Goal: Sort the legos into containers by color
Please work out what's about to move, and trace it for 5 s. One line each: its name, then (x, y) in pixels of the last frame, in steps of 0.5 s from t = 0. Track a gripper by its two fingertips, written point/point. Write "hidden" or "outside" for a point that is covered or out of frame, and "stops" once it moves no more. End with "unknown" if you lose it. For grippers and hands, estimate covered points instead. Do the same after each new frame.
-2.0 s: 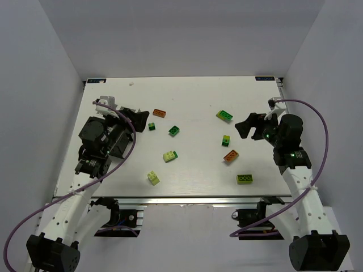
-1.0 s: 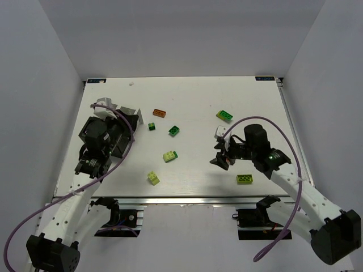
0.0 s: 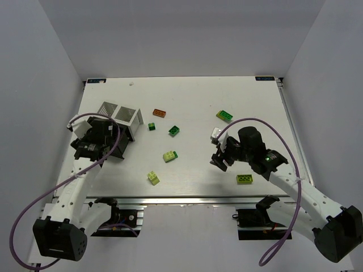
robot's left gripper: (88, 150)/(99, 137) (73, 159)/(83, 145) (72, 167)/(81, 155) (74, 172)/(84, 162) (75, 174)/(84, 165) (77, 171)/(85, 163) (82, 166)/(85, 163) (79, 164)/(82, 159) (76, 151)/(79, 146) (91, 131)/(94, 126) (89, 125)/(92, 121)

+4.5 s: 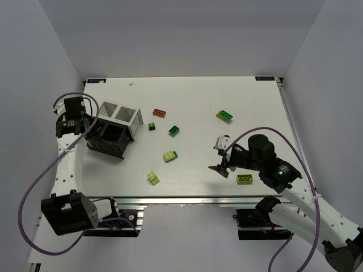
robot's left gripper: (93, 130)/(96, 126) (87, 125)/(91, 121) (85, 129)/(93, 120) (89, 125)/(100, 113) (147, 109)/(158, 107) (150, 120)/(168, 121) (146, 120)/(161, 121) (143, 124)/(157, 125) (144, 125)/(156, 125) (145, 126)/(155, 126) (146, 126)/(155, 127)
robot's right gripper: (208, 166)/(213, 148) (208, 167)/(212, 149) (207, 167)/(212, 149) (207, 167)/(212, 149) (208, 163)/(214, 149) (203, 140)/(203, 139) (200, 149)/(202, 145) (201, 147)/(203, 144) (200, 148)/(202, 144) stops

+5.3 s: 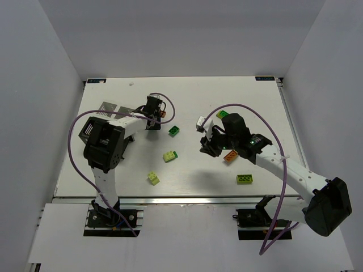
robot's left gripper: (150, 127)/(156, 127) (151, 118)/(158, 118) (109, 111)/(116, 108) (90, 124)/(96, 119) (86, 129)/(94, 122) (91, 124)/(103, 116) (136, 125)/(148, 123) (130, 122)/(143, 122) stops
robot's right gripper: (200, 150)/(201, 146) (200, 148)/(202, 144) (199, 150)/(201, 145) (199, 150)/(201, 145) (199, 150)/(201, 145) (198, 154)/(201, 144) (196, 165)/(191, 148) (179, 141)/(169, 128) (180, 134)/(171, 121) (179, 134)/(172, 124) (178, 135)/(174, 130)

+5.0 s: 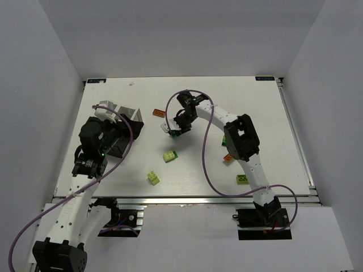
dark green lego brick: (175, 134) (183, 141) (185, 146) (179, 153) (176, 154) hidden hidden hidden hidden hidden hidden
robot's left gripper: (129, 122)/(143, 122) (143, 126)/(153, 126) (163, 138)/(168, 137) (168, 144)/(172, 141) (170, 147)/(174, 145) (172, 150)/(174, 148) (172, 150)/(174, 149) (161, 137)/(164, 136) (110, 117)/(115, 115) (84, 122)/(88, 119) (87, 127)/(95, 122)
robot's right gripper: (178, 135)/(174, 130) (186, 144)/(184, 137) (186, 150)/(186, 142) (181, 158)/(182, 150) (176, 153)/(177, 145) (173, 153)/(174, 145) (173, 150)/(175, 143) (180, 153)/(185, 134) (187, 141)/(187, 141) stops

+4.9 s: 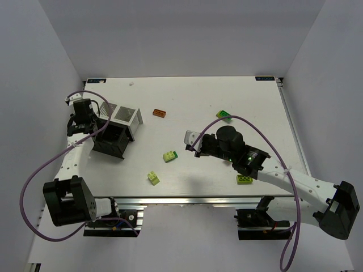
lime lego brick: (169, 156) (169, 156) (169, 156) (169, 156) hidden hidden hidden hidden (193, 130) (203, 129) (201, 133)
flat green lego plate: (171, 156) (171, 156) (171, 156) (171, 156) hidden hidden hidden hidden (193, 134) (202, 133) (199, 137)
robot's left gripper: (88, 126)/(94, 122) (88, 128)/(100, 121) (134, 119)/(146, 118) (148, 130)/(160, 131) (131, 122)/(146, 123) (127, 121)/(142, 121) (128, 122)/(143, 121) (134, 122)/(149, 124) (157, 123)/(165, 131) (185, 126)/(189, 136) (193, 130)/(197, 139)
robot's right gripper: (189, 139)/(189, 139) (191, 141)/(195, 130) (200, 142)/(208, 125) (204, 170)/(201, 151) (182, 169)/(173, 152) (169, 164)/(163, 151) (169, 160)/(166, 151) (173, 157)/(171, 151) (194, 129)/(196, 122) (204, 130)/(204, 126) (204, 134)/(203, 129)

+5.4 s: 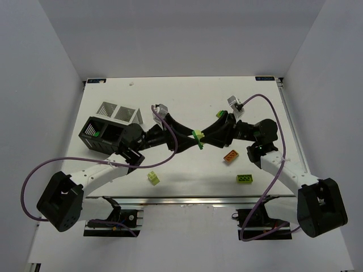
lime lego brick: (199, 137) (199, 136) (199, 137) (202, 135) (203, 133) (204, 133) (203, 133) (204, 133) (206, 131) (211, 129) (216, 127)
robot's left gripper: (195, 132)/(198, 141) (196, 135)/(198, 141) (196, 137)/(198, 141) (188, 133)/(191, 137) (155, 113)/(161, 115) (96, 113)/(103, 110) (85, 118)/(91, 115) (84, 121)/(90, 117) (84, 123)/(92, 118) (96, 117)/(105, 112) (126, 115)/(141, 115)
robot's right gripper: (200, 138)/(199, 133) (199, 138)/(199, 132) (199, 138)/(199, 133) (201, 135)/(202, 130) (203, 134)/(204, 129) (202, 135)/(204, 130) (203, 135)/(204, 129) (203, 135)/(204, 129) (204, 134)/(206, 128) (211, 132)/(212, 126) (213, 130)/(215, 122)

